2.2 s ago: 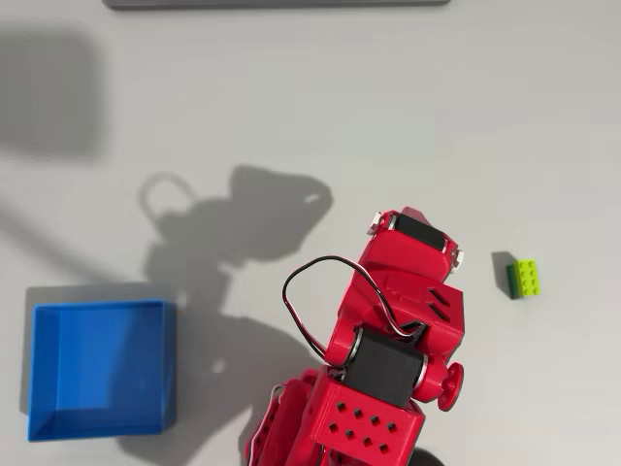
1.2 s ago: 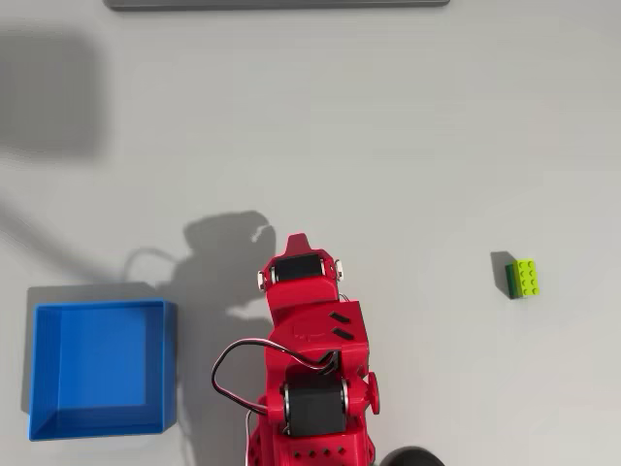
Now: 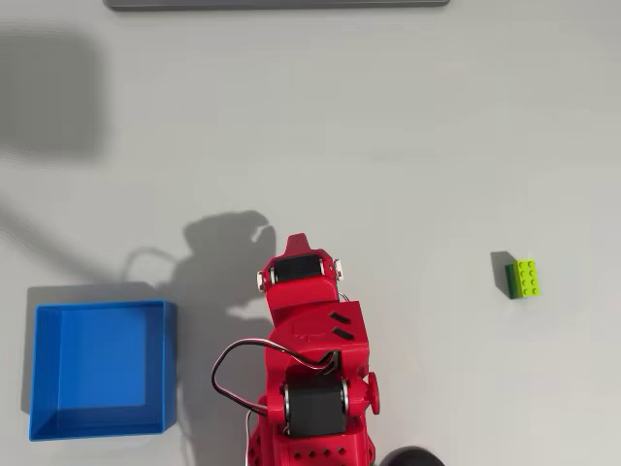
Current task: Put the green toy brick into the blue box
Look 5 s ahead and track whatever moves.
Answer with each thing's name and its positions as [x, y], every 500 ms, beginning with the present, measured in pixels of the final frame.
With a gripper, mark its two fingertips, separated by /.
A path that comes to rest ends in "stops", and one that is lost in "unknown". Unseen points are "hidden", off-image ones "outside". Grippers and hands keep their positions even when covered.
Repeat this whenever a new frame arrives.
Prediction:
green toy brick: [522, 279] [522, 279] [522, 279] [522, 279] [522, 279] [522, 279] [522, 279] [505, 264] [487, 250] [470, 236] hidden
red robot gripper: [297, 235]/[299, 249] [299, 223]/[300, 236] [301, 212]/[302, 223] [396, 178]/[383, 223] [454, 198]/[430, 244] [501, 231]/[468, 269] [549, 264]/[506, 294] [527, 252]/[491, 278] [505, 240]/[476, 262] [482, 228]/[461, 246] [333, 174]/[327, 194]

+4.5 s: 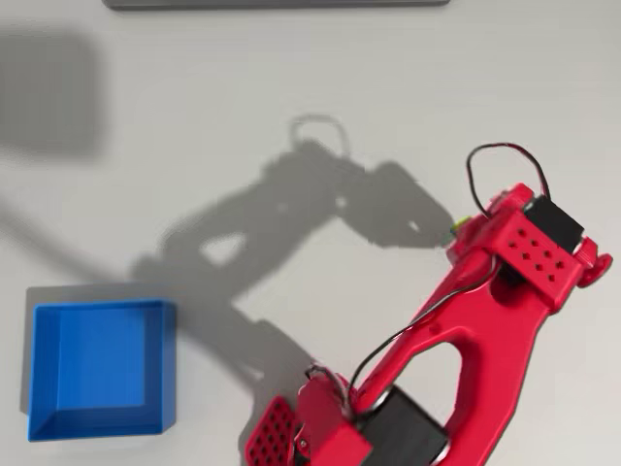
green toy brick: [470, 236] hidden hidden hidden hidden hidden [86, 361] hidden [86, 361] stops
red robot gripper: [482, 228]/[461, 246] [333, 174]/[327, 194] [184, 156]/[193, 177] [66, 284]/[88, 297] [61, 361]/[88, 369] [56, 364]/[96, 374] [47, 320]/[99, 340] [78, 220]/[120, 256] [211, 146]/[226, 189] [243, 181]/[253, 214] [275, 216]/[280, 239]

